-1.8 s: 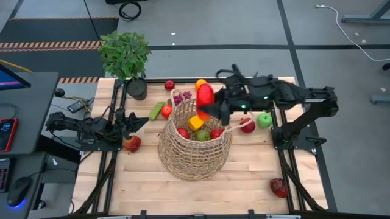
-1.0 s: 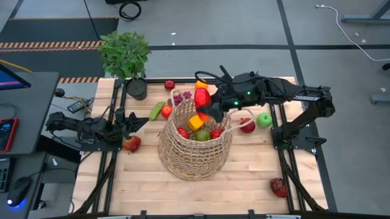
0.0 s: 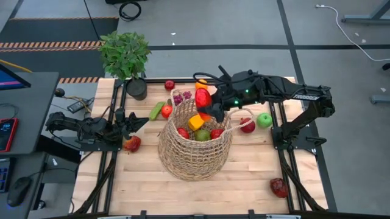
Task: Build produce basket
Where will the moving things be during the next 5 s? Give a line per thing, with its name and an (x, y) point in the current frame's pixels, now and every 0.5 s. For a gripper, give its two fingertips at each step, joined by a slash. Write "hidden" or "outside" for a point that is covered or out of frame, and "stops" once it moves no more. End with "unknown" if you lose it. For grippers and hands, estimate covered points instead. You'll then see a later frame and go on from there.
long red pepper: (204, 104) (205, 105) (205, 105) (200, 108) (196, 113) (196, 121) (198, 124) (204, 124) (207, 124) (209, 126) (210, 127)
robot's right gripper: (198, 110)/(203, 102) (199, 111)/(204, 103) (199, 111)/(204, 102) (199, 116)/(198, 101) (198, 120)/(192, 107) (200, 131)/(193, 120) (204, 132)/(198, 122) (209, 133)/(204, 123) (211, 132)/(208, 121) (207, 128)/(204, 114) (205, 114)/(203, 98)

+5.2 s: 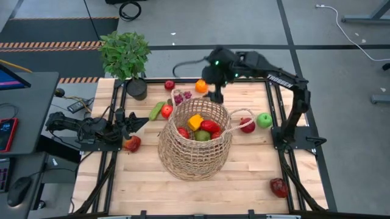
robot's right gripper: (203, 97)/(204, 82) (204, 74)/(211, 64) (210, 84)/(217, 77) (199, 74)/(206, 67) (196, 81)/(203, 73) (195, 89)/(200, 79) (196, 90)/(202, 80) (193, 87)/(198, 77) (196, 84)/(202, 74) (197, 91)/(203, 82) (198, 91)/(203, 82)

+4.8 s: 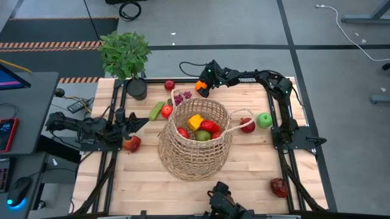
orange: (201, 86) (200, 86) (194, 77) (199, 67) (210, 58) (216, 61) (214, 65) (209, 67) (199, 85) (198, 102) (204, 104)
robot's right gripper: (197, 91)/(203, 82) (197, 90)/(201, 82) (192, 79)/(195, 72) (202, 68)/(196, 63) (218, 55)/(206, 48) (232, 57)/(217, 48) (221, 65)/(212, 56) (215, 69)/(208, 59) (197, 90)/(200, 78) (196, 105)/(201, 95) (203, 112)/(208, 99)

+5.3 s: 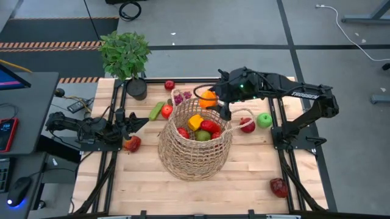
orange: (208, 100) (199, 107) (194, 120) (194, 129) (193, 131) stops
robot's right gripper: (206, 109)/(208, 92) (201, 113)/(197, 97) (194, 128)/(189, 115) (195, 137)/(190, 124) (199, 122)/(198, 105) (227, 103)/(235, 89) (241, 104)/(250, 94) (249, 113)/(255, 104) (248, 125)/(253, 114) (240, 124)/(246, 114) (240, 126)/(247, 116)

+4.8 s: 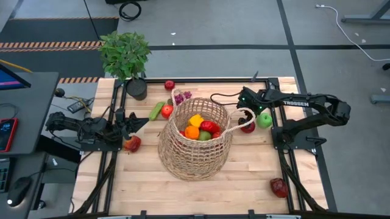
red pomegranate: (247, 125) (247, 124) (247, 122) (247, 120) (241, 95) (236, 54) (254, 18) (247, 30) (219, 55) (204, 83) (199, 104)
robot's right gripper: (238, 125)/(245, 116) (242, 127)/(251, 118) (243, 127)/(251, 120) (239, 119)/(247, 113) (234, 95)/(243, 90) (231, 51)/(236, 47) (273, 4)/outside (267, 23)/(250, 13) (221, 56)/(216, 42) (196, 93)/(196, 77) (195, 113)/(196, 97)

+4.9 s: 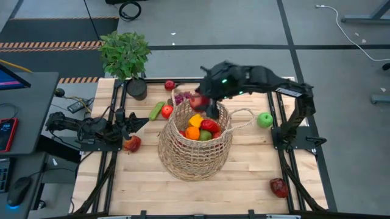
red pomegranate: (199, 102) (199, 111) (197, 114) (200, 127) (202, 141) (205, 152) stops
robot's right gripper: (194, 109)/(195, 92) (195, 118)/(197, 104) (190, 122)/(193, 110) (202, 138)/(205, 126) (207, 149)/(210, 136) (215, 122)/(219, 108) (240, 98)/(249, 88) (255, 115)/(266, 109) (261, 120)/(272, 113) (261, 124)/(272, 117) (263, 126)/(274, 118)

